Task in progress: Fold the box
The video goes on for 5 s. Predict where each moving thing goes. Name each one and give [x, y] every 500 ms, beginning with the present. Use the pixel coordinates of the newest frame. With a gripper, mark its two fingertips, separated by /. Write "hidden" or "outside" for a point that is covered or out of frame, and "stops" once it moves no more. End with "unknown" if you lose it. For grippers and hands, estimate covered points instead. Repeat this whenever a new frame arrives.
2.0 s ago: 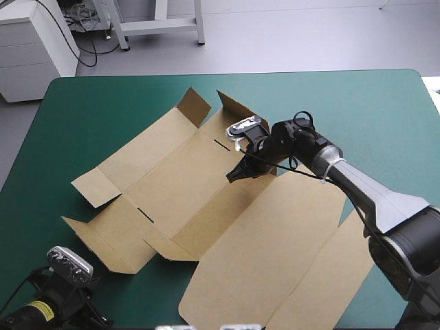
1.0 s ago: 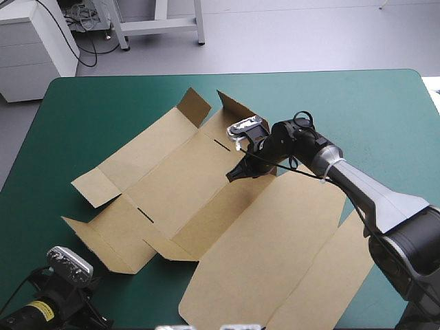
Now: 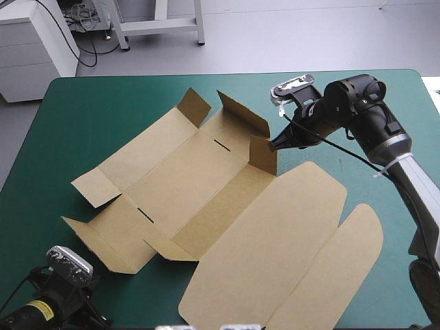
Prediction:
brown cardboard box: [232, 221] [232, 221] [232, 221] [232, 221] [233, 221] [233, 216] [232, 209] [228, 208] [219, 212] [217, 213] [211, 215]
right gripper: [294, 145]/[303, 138] [288, 151]/[308, 137] [275, 147]/[292, 135] [269, 152]/[282, 141] [263, 156]/[272, 148] [257, 154]/[263, 148] [251, 150]/[254, 145] [240, 149]/[241, 145] [223, 154]/[223, 150] [217, 159]/[217, 155] [213, 161]/[213, 156]

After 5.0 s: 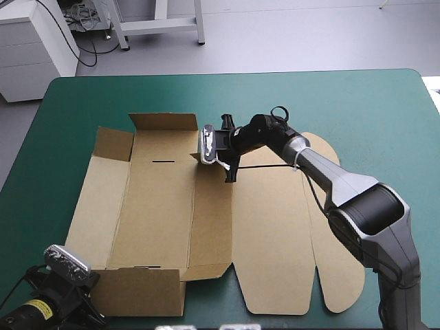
brown cardboard box: [211, 214] [201, 224] stops
left gripper: [83, 288]/[91, 293] [83, 289]/[91, 294] [83, 289]/[91, 294] [83, 289]/[91, 294] [83, 289]/[91, 294] [84, 289]/[91, 294] [84, 289]/[92, 294] [85, 288]/[93, 293] [84, 280]/[90, 283] [93, 252]/[98, 256] [90, 206]/[95, 210]
right gripper: [213, 160]/[213, 156] [202, 170]/[202, 166] [201, 173]/[201, 160] [207, 164]/[209, 141] [254, 148]/[261, 127] [337, 139]/[353, 125] [358, 201]/[375, 192] [379, 265]/[396, 260] [384, 278]/[401, 276] stops

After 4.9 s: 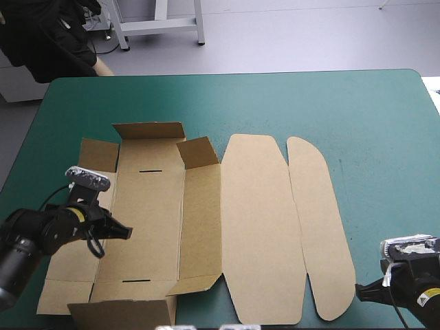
left gripper: [104, 212]/[108, 216] [32, 182]/[41, 185] [22, 210]/[31, 214] [33, 222]/[36, 228] [62, 242]/[56, 250] [81, 249]/[70, 258] [92, 243]/[78, 255] [99, 243]/[85, 252] [100, 244]/[91, 250] [96, 245]/[93, 250] [96, 244]/[94, 248]

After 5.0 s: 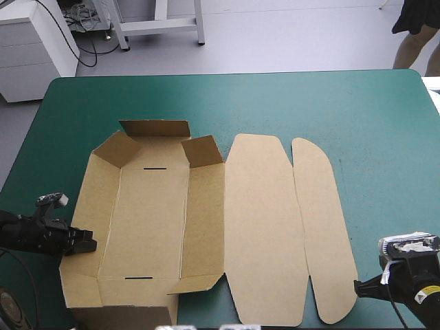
brown cardboard box: [206, 225] [202, 218] [208, 223] [227, 219] [251, 214] [248, 215] [244, 224] [259, 226] [261, 230] stops
left gripper: [96, 244]/[94, 249] [90, 229]/[88, 233] [98, 222]/[96, 227] [124, 175]/[121, 177] [163, 149]/[161, 148] [193, 129]/[192, 125] [212, 142]/[212, 138] [224, 144]/[224, 140] [227, 156]/[227, 152] stops
right gripper: [384, 275]/[399, 272] [384, 275]/[399, 272] [384, 275]/[399, 272] [384, 275]/[399, 272] [384, 275]/[399, 272] [384, 275]/[399, 272] [384, 275]/[399, 272] [384, 275]/[399, 272] [384, 275]/[399, 272] [384, 275]/[399, 272] [366, 262]/[403, 260]

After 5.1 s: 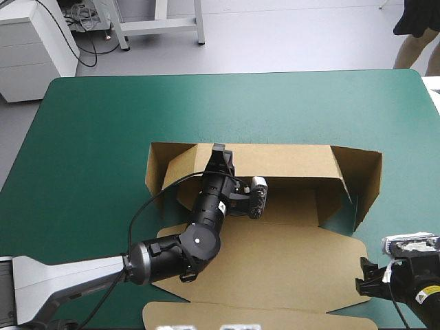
left gripper: [228, 156]/[228, 152] [228, 156]/[228, 152] [228, 156]/[228, 152] [228, 157]/[228, 152] [226, 166]/[226, 151] [225, 169]/[225, 151] [225, 171]/[225, 150] [225, 169]/[225, 149] [226, 167]/[226, 147] [227, 160]/[227, 150] [228, 156]/[228, 151]
right gripper: [362, 259]/[404, 257] [362, 255]/[405, 253] [377, 207]/[418, 206] [369, 150]/[407, 150] [355, 142]/[391, 143] [353, 149]/[387, 151] [352, 156]/[385, 158] [351, 159]/[383, 161] [349, 161]/[382, 163] [346, 182]/[379, 183] [345, 207]/[378, 204]

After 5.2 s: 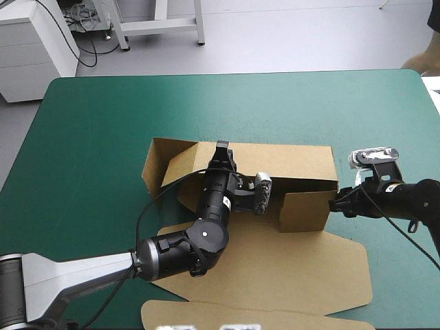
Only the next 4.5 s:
left gripper: [229, 155]/[229, 151] [229, 155]/[229, 151] [229, 155]/[229, 151] [229, 155]/[229, 151] [228, 155]/[228, 151] [229, 155]/[229, 151] [229, 155]/[229, 151] [228, 155]/[228, 151] [237, 163]/[238, 141] [242, 178]/[246, 150]
right gripper: [345, 214]/[378, 210] [332, 211]/[362, 192] [320, 211]/[348, 190] [314, 206]/[342, 188] [317, 195]/[349, 185] [321, 188]/[354, 182] [322, 185]/[346, 181] [322, 181]/[333, 179] [317, 169]/[326, 168] [314, 159]/[322, 158]

